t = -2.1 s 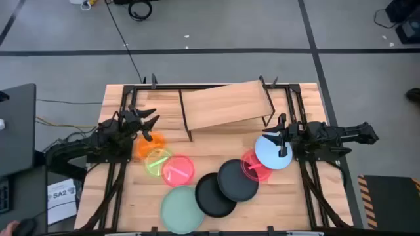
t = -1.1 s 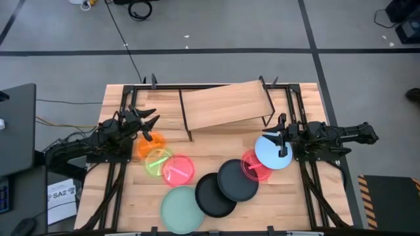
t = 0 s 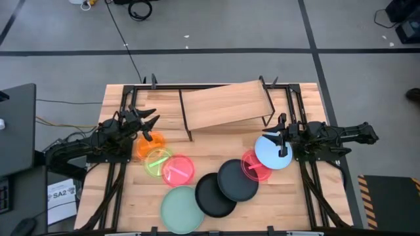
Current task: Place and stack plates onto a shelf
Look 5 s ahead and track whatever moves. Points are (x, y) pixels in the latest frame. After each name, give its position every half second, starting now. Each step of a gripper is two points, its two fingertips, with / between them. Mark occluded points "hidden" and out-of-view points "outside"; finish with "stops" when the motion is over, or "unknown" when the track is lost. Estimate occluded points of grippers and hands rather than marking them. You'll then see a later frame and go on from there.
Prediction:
robot's right gripper: (262, 134)/(262, 130) (264, 128)/(264, 123) (265, 130)/(265, 120) (263, 137)/(262, 127) (260, 152)/(259, 142) (258, 160)/(260, 151) (258, 166)/(262, 156) (261, 167)/(266, 157) (262, 167)/(266, 159) (264, 165)/(266, 161) (264, 164)/(265, 162)

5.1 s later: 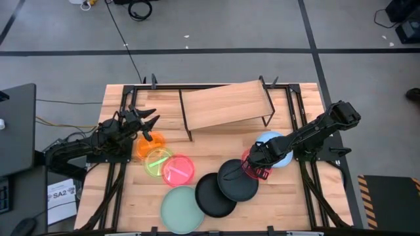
light blue plate: (274, 149) (273, 149) (273, 149) (270, 144) (267, 137) (263, 130) (256, 118) (249, 105) (244, 91) (245, 87) (245, 91)
robot's right gripper: (264, 164)/(265, 162) (265, 164)/(265, 163) (267, 164)/(267, 164) (272, 166)/(272, 166) (276, 165)/(276, 165) (275, 149)/(275, 148) (269, 137)/(269, 137) (259, 124)/(258, 123) (254, 111)/(254, 110) stops

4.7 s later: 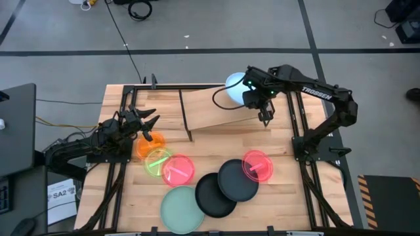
robot's right gripper: (252, 108)/(252, 107) (252, 110)/(252, 109) (254, 112)/(253, 112) (253, 113)/(253, 111) (253, 113)/(253, 111) (254, 114)/(252, 109) (254, 115)/(253, 110) (260, 122)/(260, 116) (264, 134)/(264, 128) (270, 148)/(271, 144) (266, 153)/(266, 149)

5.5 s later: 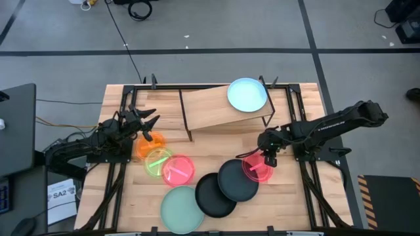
translucent pink plate: (257, 166) (257, 167) (258, 167) (258, 168) (259, 168) (259, 169) (258, 169) (247, 165) (240, 162) (237, 160) (234, 157)
robot's left gripper: (156, 110)/(160, 115) (156, 110)/(160, 115) (156, 110)/(160, 115) (156, 109)/(159, 115) (154, 107)/(157, 113) (173, 116)/(175, 123) (199, 123)/(201, 130) (216, 131)/(219, 137) (219, 140)/(223, 145) (220, 148)/(223, 153) (219, 149)/(222, 154)
robot's right gripper: (261, 155)/(261, 151) (260, 154)/(261, 150) (261, 157)/(262, 153) (261, 156)/(262, 154) (261, 155)/(261, 155) (261, 156)/(261, 156) (260, 156)/(260, 156) (252, 150)/(252, 150) (246, 147)/(246, 147) (242, 142)/(242, 142) (241, 141)/(241, 141)

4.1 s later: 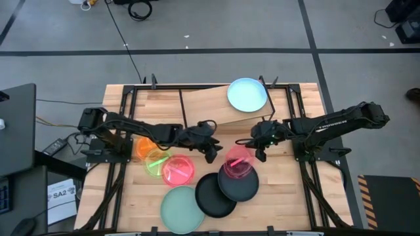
translucent pink plate: (239, 161) (236, 159) (234, 157) (232, 155) (234, 157) (235, 159) (235, 161) (237, 163) (227, 141) (211, 108) (207, 99)
robot's left gripper: (219, 142)/(223, 148) (219, 149)/(222, 154) (219, 149)/(222, 153) (219, 151)/(220, 152) (220, 151)/(221, 152) (220, 151)/(220, 151) (220, 151)/(220, 151) (224, 151)/(224, 151) (215, 127)/(215, 127) (198, 98)/(198, 98) (194, 91)/(194, 91)
robot's right gripper: (245, 147)/(245, 147) (242, 141)/(242, 141) (241, 141)/(241, 141) (240, 141)/(241, 141) (239, 143)/(239, 141) (235, 142)/(235, 136) (237, 136)/(237, 128) (257, 127)/(256, 120) (263, 129)/(262, 121) stops

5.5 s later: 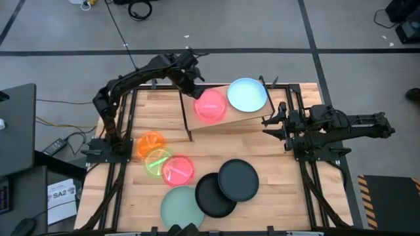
robot's left gripper: (198, 98)/(198, 98) (197, 97)/(197, 97) (196, 96)/(197, 96) (194, 94)/(197, 95) (194, 91)/(196, 93) (186, 101)/(188, 104) (186, 129)/(187, 133) (186, 150)/(187, 154) stops
robot's right gripper: (262, 131)/(261, 124) (262, 131)/(261, 124) (262, 131)/(261, 124) (262, 131)/(261, 124) (256, 134)/(255, 127) (249, 136)/(248, 129) (241, 144)/(239, 137) (233, 155)/(231, 148) (231, 157)/(230, 151) (234, 164)/(233, 158) (236, 165)/(235, 160)

